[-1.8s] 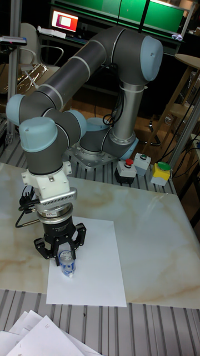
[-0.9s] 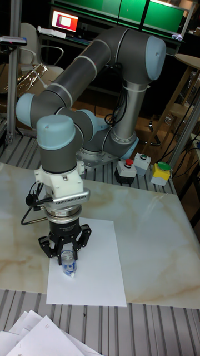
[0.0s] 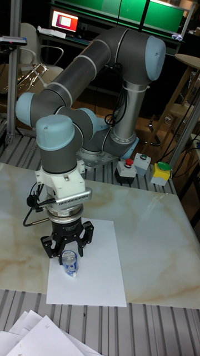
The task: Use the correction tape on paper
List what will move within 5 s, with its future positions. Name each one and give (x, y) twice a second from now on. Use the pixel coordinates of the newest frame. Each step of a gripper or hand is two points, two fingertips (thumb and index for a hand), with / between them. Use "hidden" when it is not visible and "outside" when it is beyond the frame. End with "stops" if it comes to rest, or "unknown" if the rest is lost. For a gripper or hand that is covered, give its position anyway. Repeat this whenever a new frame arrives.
blue and clear correction tape dispenser: (70, 263) (70, 263) (70, 263) (70, 263) (68, 264) (67, 264) (67, 264) (67, 264) (66, 263) (66, 263) (64, 261)
black two-finger gripper: (61, 264)/(81, 256) (61, 265)/(81, 257) (62, 266)/(81, 258) (61, 267)/(79, 259) (58, 265)/(75, 259) (57, 265)/(75, 259) (57, 267)/(76, 260) (56, 268)/(77, 260) (56, 268)/(77, 261) (57, 268)/(76, 261) (55, 265)/(74, 259)

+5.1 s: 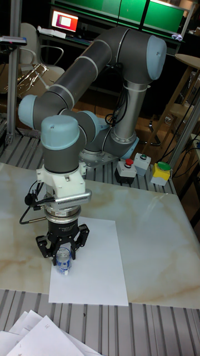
blue and clear correction tape dispenser: (64, 260) (60, 255) (56, 243) (59, 230) (61, 220) (62, 213) (54, 213) (46, 212) (40, 211) (35, 209) (30, 208)
black two-finger gripper: (55, 265)/(73, 259) (51, 259)/(70, 255) (47, 244)/(65, 242) (50, 230)/(67, 228) (52, 219)/(69, 219) (53, 213)/(70, 214) (46, 211)/(62, 212) (38, 210)/(54, 211) (32, 209)/(48, 209) (27, 208)/(43, 208) (23, 207)/(38, 207)

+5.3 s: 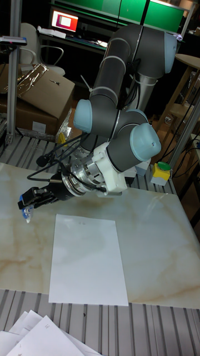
blue and clear correction tape dispenser: (27, 207) (38, 213) (49, 218) (59, 229) (69, 239) (79, 250) (78, 252) (77, 253) (76, 254) (75, 255) (74, 256)
black two-finger gripper: (20, 206)/(35, 206) (30, 212)/(46, 211) (41, 217)/(57, 216) (51, 228)/(67, 228) (60, 240)/(78, 239) (70, 252)/(88, 251) (69, 254)/(87, 252) (68, 252)/(85, 251) (69, 246)/(80, 245) (69, 240)/(75, 240) (68, 237)/(71, 237)

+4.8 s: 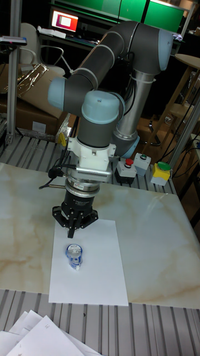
blue and clear correction tape dispenser: (74, 256) (74, 256) (74, 256) (74, 256) (74, 256) (76, 250) (79, 244) (80, 240) (79, 244) (79, 245) (79, 246)
black two-finger gripper: (69, 237)/(72, 237) (65, 236)/(68, 237) (60, 235)/(63, 235) (57, 228)/(59, 229) (53, 222)/(56, 222) (52, 222)/(55, 223) (51, 223)/(54, 224) (52, 225)/(55, 225) (59, 229)/(65, 230) (63, 233)/(71, 234) (64, 236)/(75, 238)
human hand: outside outside outside outside (92, 258)/(73, 236) (90, 254)/(75, 234) (87, 249)/(77, 232) (86, 246)/(77, 231) (86, 249)/(74, 230) (86, 250)/(73, 231) (85, 249)/(73, 232)

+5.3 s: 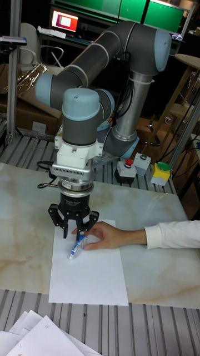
black two-finger gripper: (65, 237)/(78, 240) (69, 240)/(81, 244) (73, 243)/(85, 247) (76, 246)/(87, 250) (74, 244)/(86, 248) (74, 244)/(86, 248) (75, 243)/(86, 248) (75, 244)/(85, 248) (75, 245)/(84, 249) (75, 245)/(83, 248) (76, 243)/(83, 246)
human hand: (85, 248)/(73, 232) (86, 248)/(73, 233) (86, 248)/(74, 233) (87, 248)/(75, 233) (87, 248)/(75, 234) (87, 248)/(76, 234) (88, 248)/(77, 234) (87, 247)/(77, 235) (87, 247)/(77, 235) (105, 250)/(94, 240) (135, 255)/(123, 248)

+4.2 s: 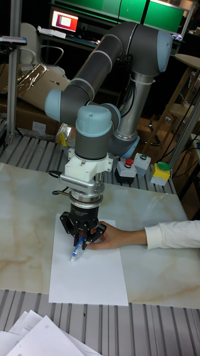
blue and clear correction tape dispenser: (78, 248) (79, 246) (79, 245) (79, 243) (81, 231) (83, 216) (85, 204) (82, 208) (79, 211) (80, 212) (80, 213)
black two-finger gripper: (75, 246)/(83, 249) (75, 244)/(83, 247) (76, 243)/(83, 246) (76, 241)/(83, 244) (78, 230)/(85, 232) (80, 215)/(87, 217) (82, 204)/(89, 205) (78, 207)/(86, 208) (76, 210)/(83, 210) (76, 211)/(83, 211) (76, 211)/(83, 212)
human hand: (87, 247)/(77, 235) (117, 252)/(105, 243) (148, 257)/(134, 251) (178, 262)/(163, 260) (180, 261)/(169, 260) (182, 258)/(175, 261) (184, 257)/(181, 262) stops

